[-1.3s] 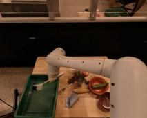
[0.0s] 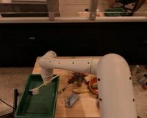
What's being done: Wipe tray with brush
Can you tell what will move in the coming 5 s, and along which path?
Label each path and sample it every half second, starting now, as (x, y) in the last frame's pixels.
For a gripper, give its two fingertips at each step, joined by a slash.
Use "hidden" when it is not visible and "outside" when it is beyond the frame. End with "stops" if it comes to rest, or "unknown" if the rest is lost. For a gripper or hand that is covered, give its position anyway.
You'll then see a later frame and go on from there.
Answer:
white dish brush: (42, 86) (41, 86) (40, 87) (38, 89) (36, 92) (36, 94) (39, 94) (43, 93) (44, 88) (38, 87) (36, 92)
robot's right gripper: (45, 85)/(45, 84) (44, 86)/(44, 85) (44, 87)/(43, 86) (41, 89)/(41, 88) (38, 91)/(38, 90) (39, 93)/(38, 93) (41, 93)/(40, 93) (46, 92)/(46, 91) (49, 86)/(48, 86) (42, 86)/(41, 85) (36, 92)/(36, 91)

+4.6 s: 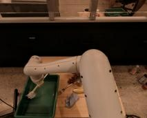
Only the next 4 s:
white dish brush: (36, 87) (35, 93) (42, 93) (44, 89) (39, 89) (38, 91) (43, 94) (47, 91) (46, 88)
green plastic tray: (38, 96) (38, 96) (38, 96) (38, 96) (38, 96) (38, 96) (38, 96) (39, 95) (40, 94)
robot's right gripper: (39, 86)/(39, 86) (37, 92)/(36, 92) (44, 92)/(44, 92) (48, 87)/(47, 86) (42, 86)/(41, 85) (39, 90)/(38, 89) (45, 93)/(44, 92) (51, 90)/(50, 90) (49, 85)/(49, 84)

